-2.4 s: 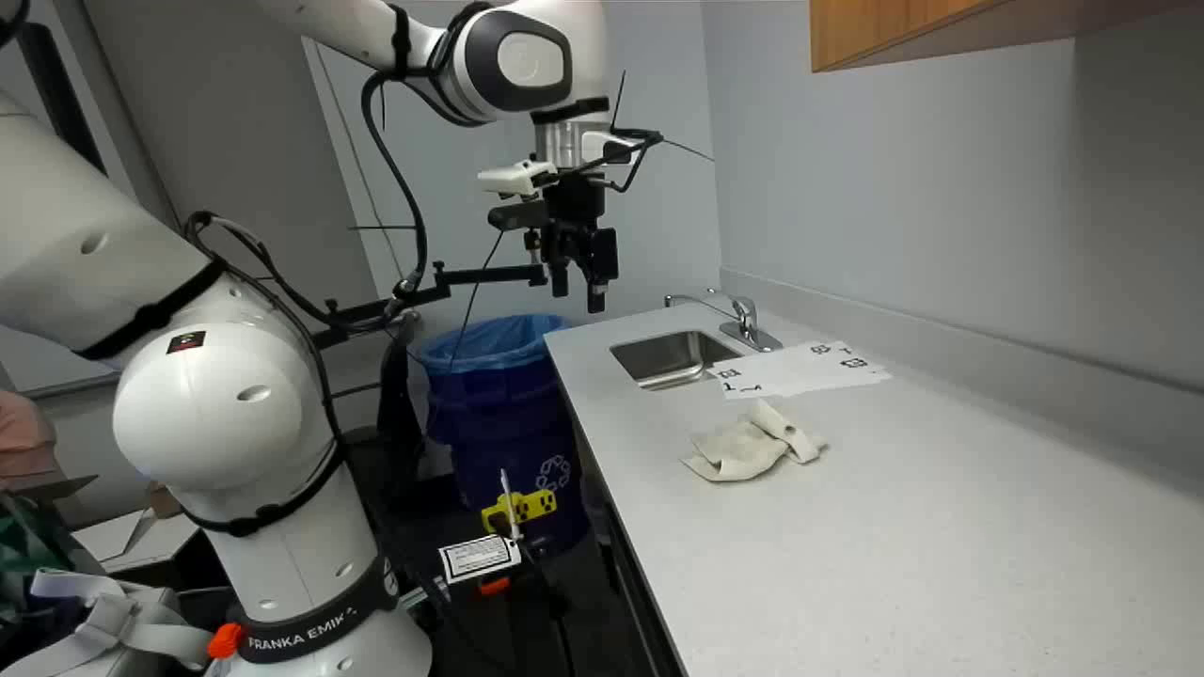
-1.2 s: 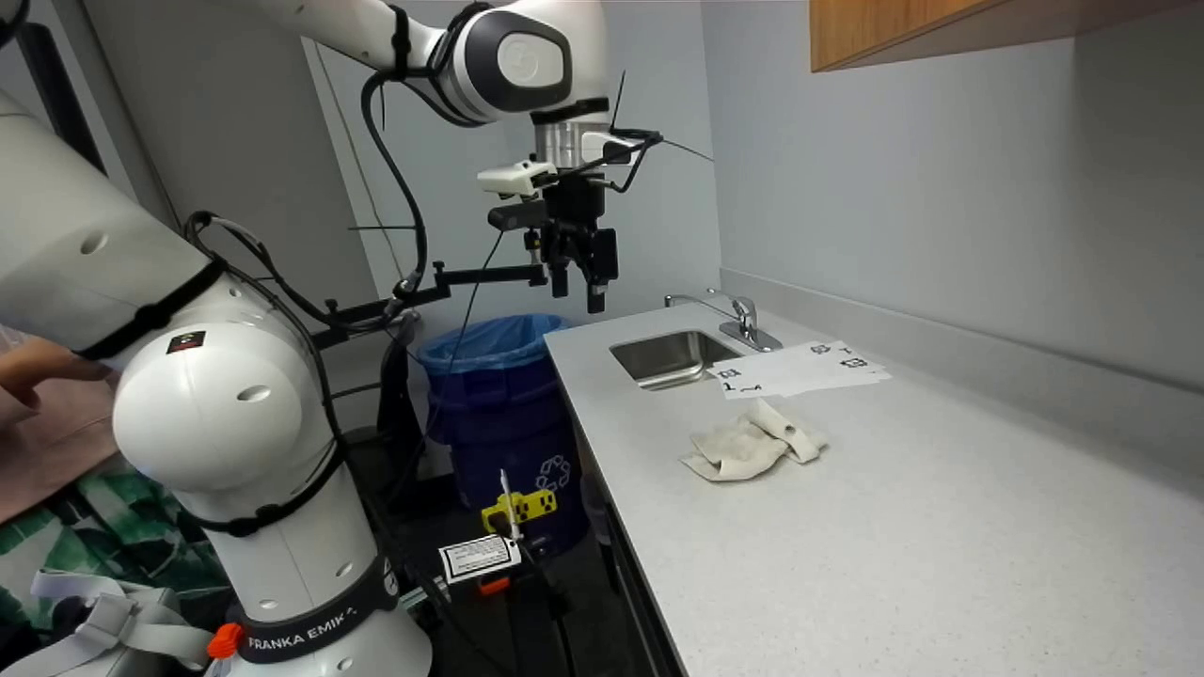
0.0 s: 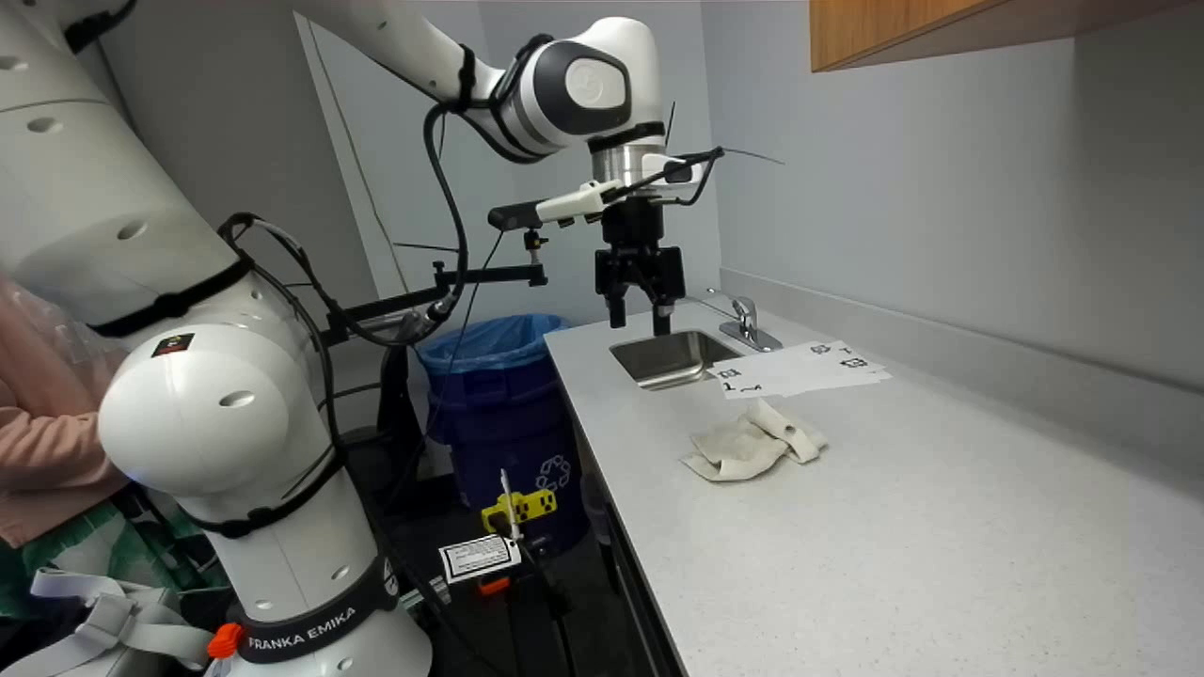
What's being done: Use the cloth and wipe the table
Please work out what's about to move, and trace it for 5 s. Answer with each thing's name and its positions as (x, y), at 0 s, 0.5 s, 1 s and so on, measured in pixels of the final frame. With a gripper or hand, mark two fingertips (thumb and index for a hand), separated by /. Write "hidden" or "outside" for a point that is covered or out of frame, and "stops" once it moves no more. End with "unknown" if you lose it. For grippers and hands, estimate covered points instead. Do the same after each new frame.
white cloth: (754, 444) (754, 444) (754, 444) (754, 444) (754, 444) (756, 444) (763, 435) (775, 414) (787, 392) (823, 372) (858, 383)
human hand: outside outside (124, 352)/(143, 361) outside outside outside outside outside (324, 372)/(331, 382) (332, 391)/(342, 399) (328, 410)/(340, 417)
gripper: (662, 334)/(621, 327) (728, 354)/(681, 351) (740, 362)/(692, 358) (753, 376)/(704, 370) (777, 415)/(728, 403) (779, 452)/(728, 439) (781, 449)/(742, 439) (770, 437)/(762, 435) (778, 405)/(774, 405) (817, 367)/(813, 367) (856, 380)/(852, 380)

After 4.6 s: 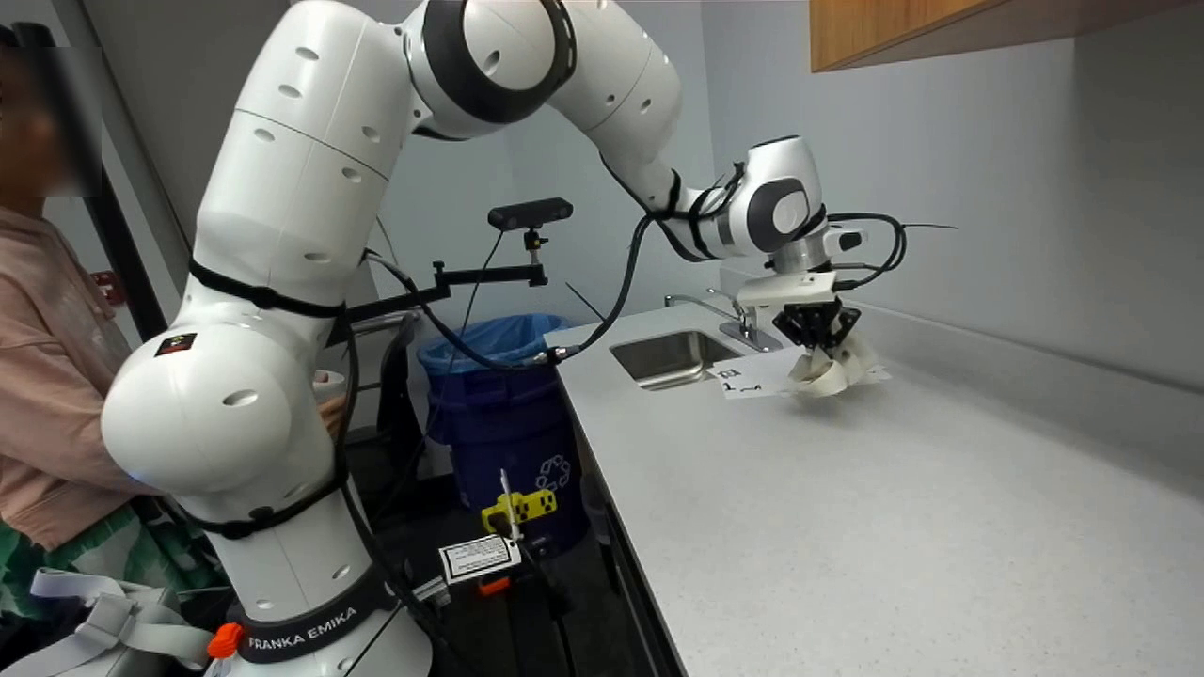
white cloth: (833, 369) (862, 387) (865, 418) (901, 440) (914, 449) (895, 440) (866, 425) (822, 403) (827, 402) (867, 423) (885, 438)
human hand: (335, 397)/(346, 404) (327, 412)/(339, 419) outside outside (184, 512)/(201, 536) outside outside outside outside outside (166, 500)/(192, 521)
gripper: (828, 366)/(823, 366) (859, 387)/(854, 387) (865, 418)/(860, 417) (900, 440)/(895, 439) (935, 455)/(930, 453) (918, 446)/(913, 445) (858, 432)/(854, 431) (807, 403)/(804, 403) (821, 405)/(817, 405) (872, 426)/(867, 425) (898, 449)/(893, 448)

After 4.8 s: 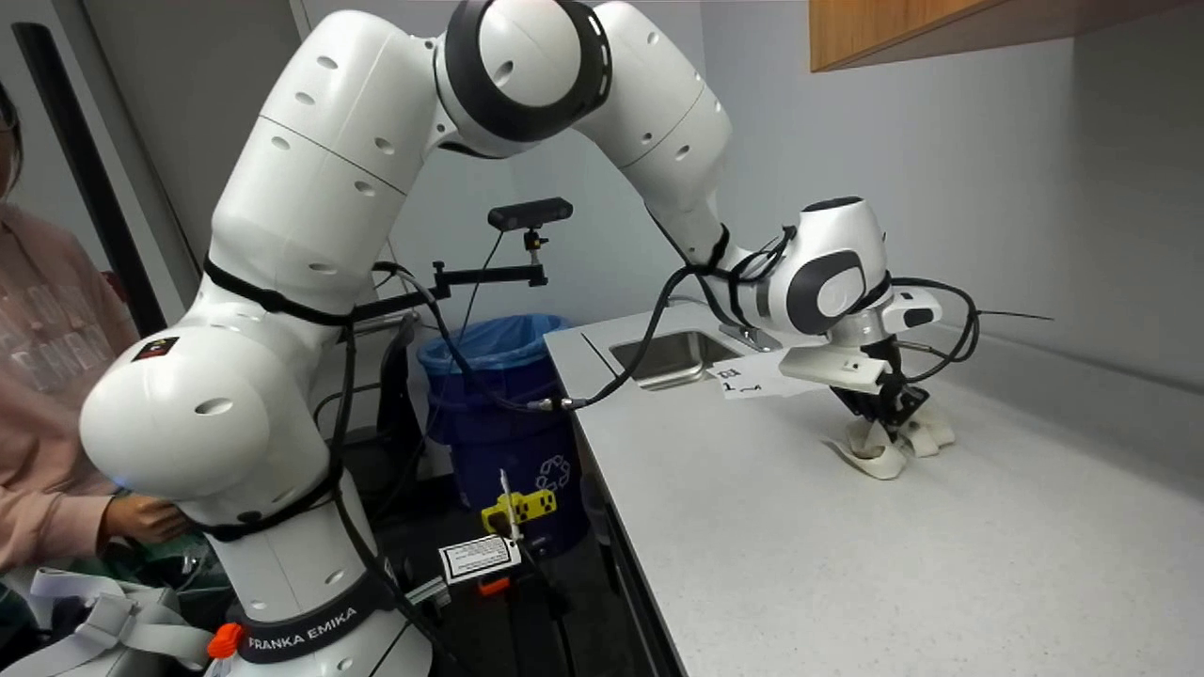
white cloth: (890, 440) (879, 436) (860, 430) (818, 421) (836, 427) (868, 441) (881, 445) (839, 426) (762, 401) (715, 399) (702, 431)
human hand: (166, 500)/(192, 521) outside outside outside outside (155, 502)/(182, 519) outside outside (110, 331)/(136, 331) (99, 322)/(131, 318) (89, 316)/(124, 309)
gripper: (891, 441)/(886, 440) (897, 454)/(892, 452) (856, 432)/(851, 431) (799, 419)/(795, 418) (815, 420)/(811, 419) (870, 444)/(865, 442) (890, 455)/(885, 453) (834, 432)/(829, 430) (752, 404)/(748, 403) (715, 394)/(702, 392) (715, 379)/(678, 375)

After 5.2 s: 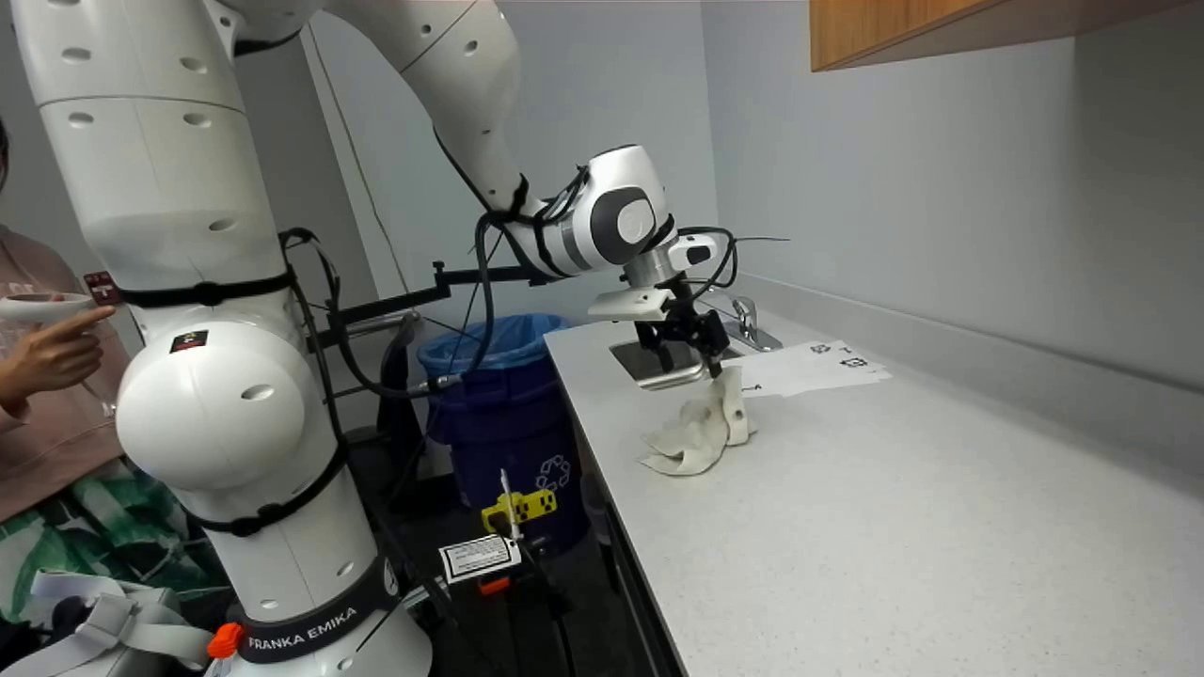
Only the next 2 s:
human hand: (75, 318)/(113, 310) (45, 327)/(83, 325) outside outside outside

